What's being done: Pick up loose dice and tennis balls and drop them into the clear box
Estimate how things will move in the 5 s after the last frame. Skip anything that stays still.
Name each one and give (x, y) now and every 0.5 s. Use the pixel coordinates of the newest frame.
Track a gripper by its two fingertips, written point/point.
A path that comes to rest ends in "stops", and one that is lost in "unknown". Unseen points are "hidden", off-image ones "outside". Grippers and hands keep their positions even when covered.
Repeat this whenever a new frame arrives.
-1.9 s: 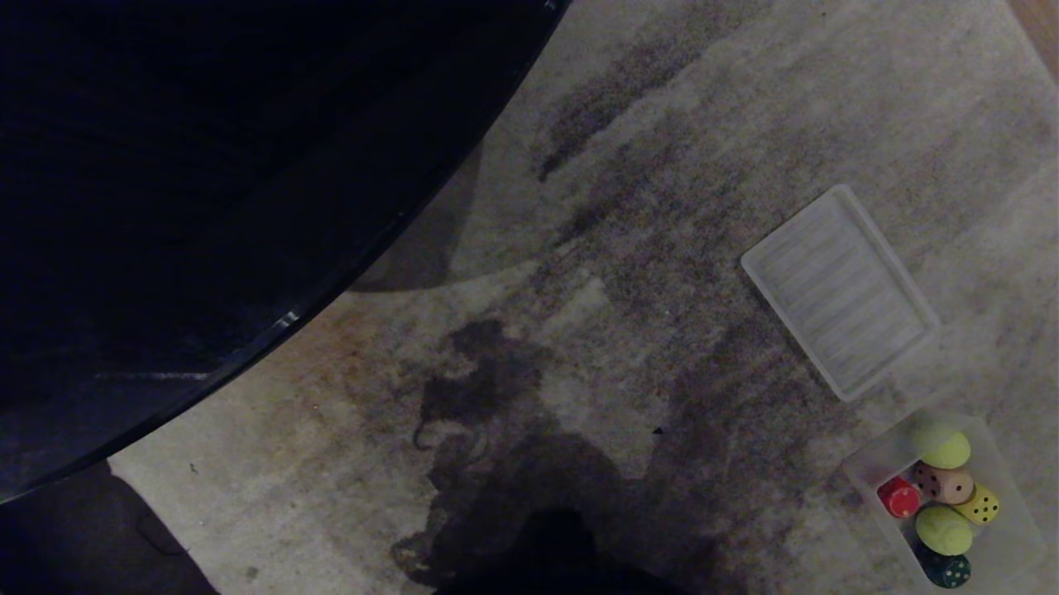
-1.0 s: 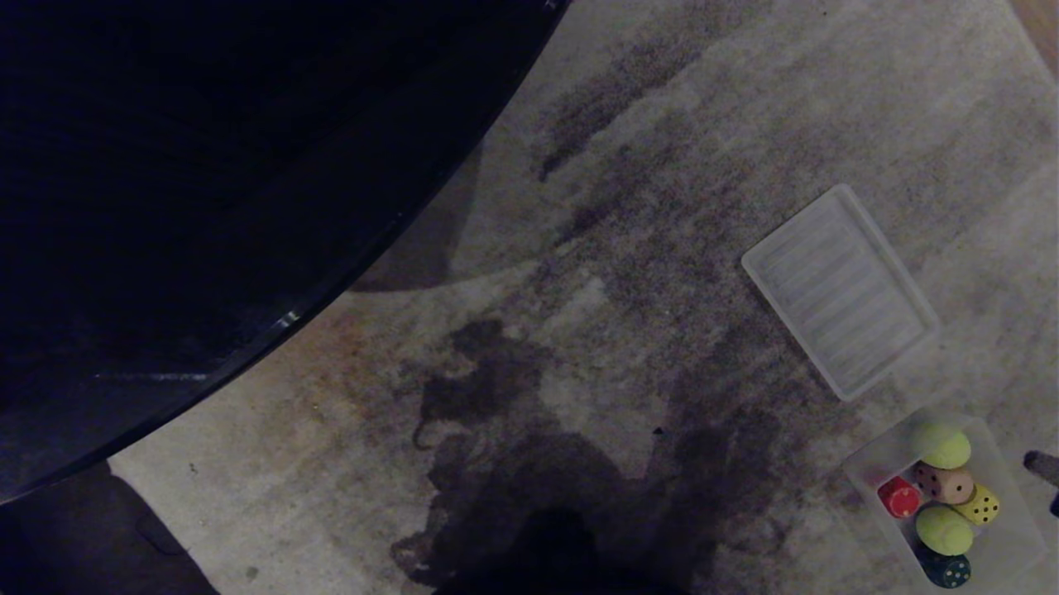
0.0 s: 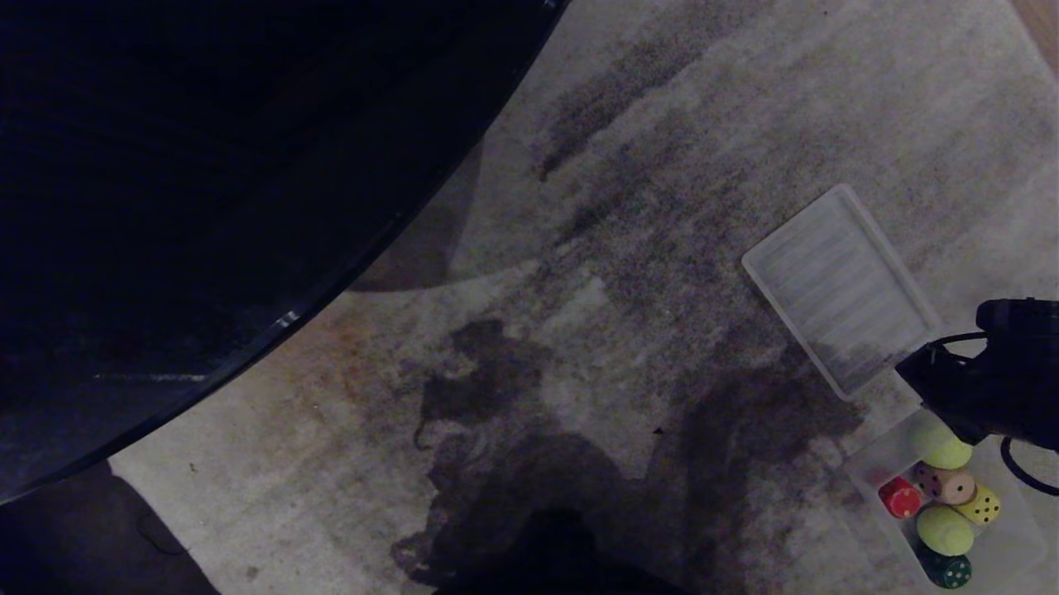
translucent plastic lid: (841, 293) (841, 293) (841, 293) (844, 294) (839, 288) (840, 275) (827, 254) (840, 256) (857, 334) (871, 445) (885, 527)
robot's right gripper: (894, 367)/(934, 406) (873, 348)/(915, 398) (864, 344)/(904, 396) (867, 363)/(889, 390) (874, 365)/(875, 366) (860, 344)/(861, 345) (866, 330)/(867, 331) (908, 335)/(909, 336) (1010, 457)/(1011, 457) outside outside

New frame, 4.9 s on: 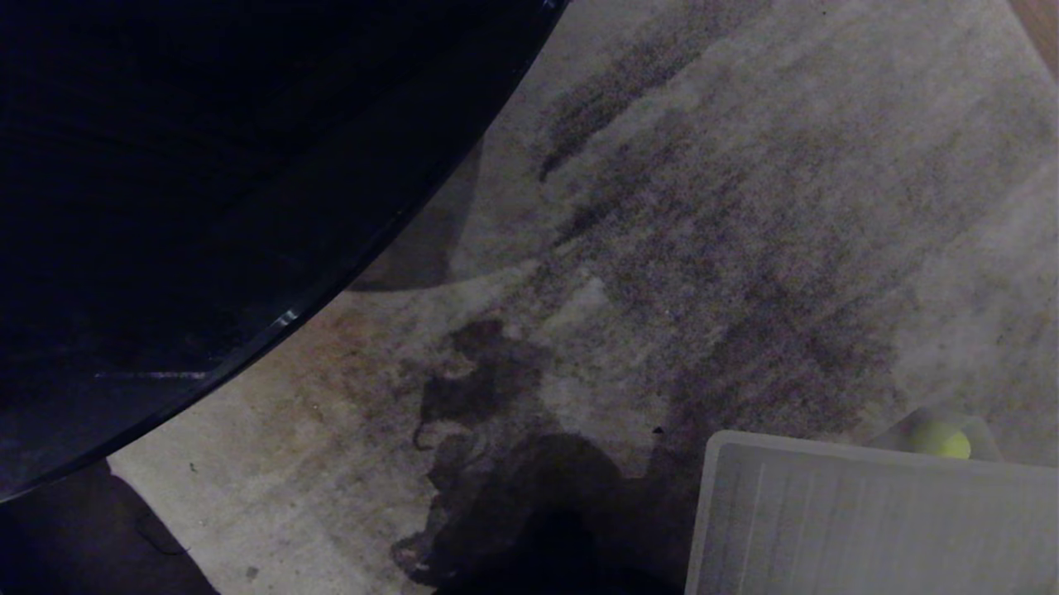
translucent plastic lid: (882, 527) (892, 528) (900, 529) (899, 528) (898, 528) (897, 527) (898, 528) stops

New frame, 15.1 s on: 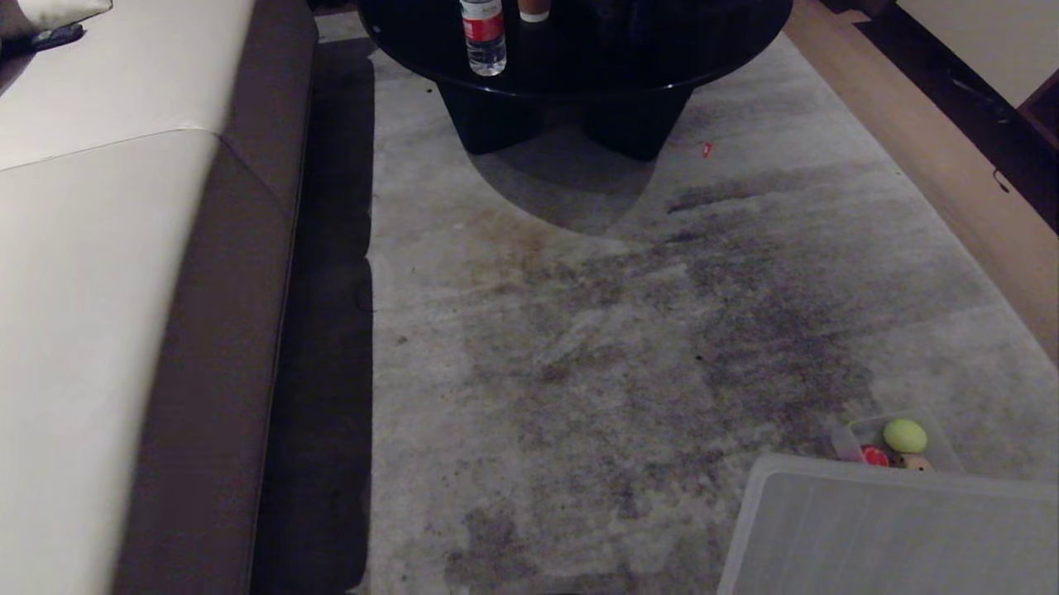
translucent plastic lid: (903, 539) (902, 537) (902, 535) (902, 535) (902, 535) (915, 515) (938, 467) (956, 338) (964, 315) (975, 321) (978, 346)
robot's right gripper: outside outside outside outside outside outside outside outside outside (1030, 412)/(1031, 413) (1013, 424)/(1014, 426)

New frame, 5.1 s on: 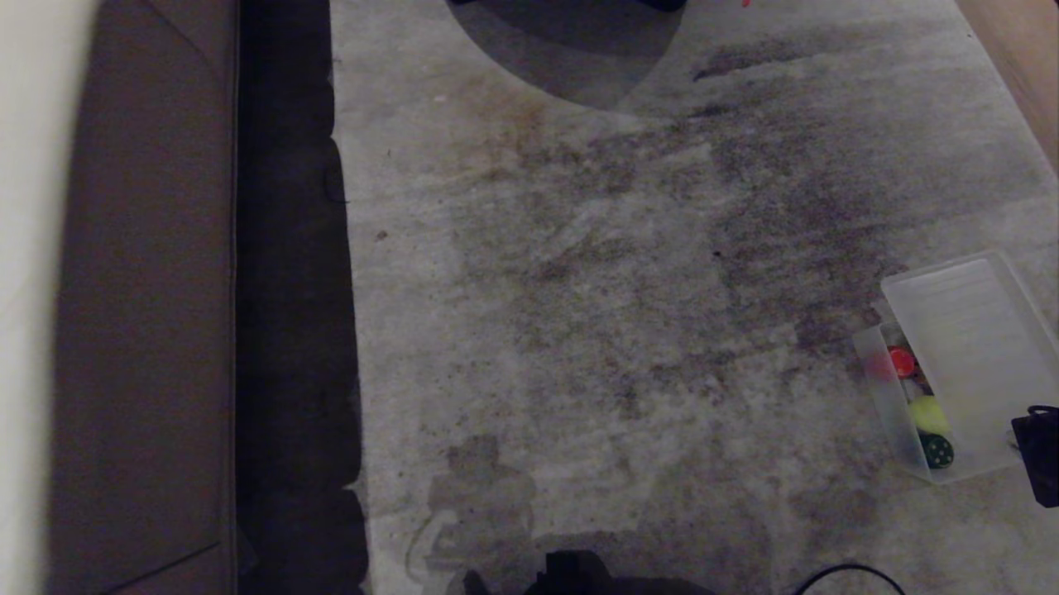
translucent plastic lid: (978, 354) (980, 382) (963, 401) (954, 403) (963, 394) (965, 398) (960, 407) stops
robot's right gripper: (1014, 437)/(1015, 439) (1000, 467)/(1001, 469) (979, 487)/(980, 488) (967, 485)/(968, 486) (996, 478)/(997, 479) (995, 483)/(995, 484) (987, 492)/(988, 494) (984, 490)/(985, 491) (981, 487)/(982, 491) (974, 466)/(987, 506) (963, 452)/(981, 506)

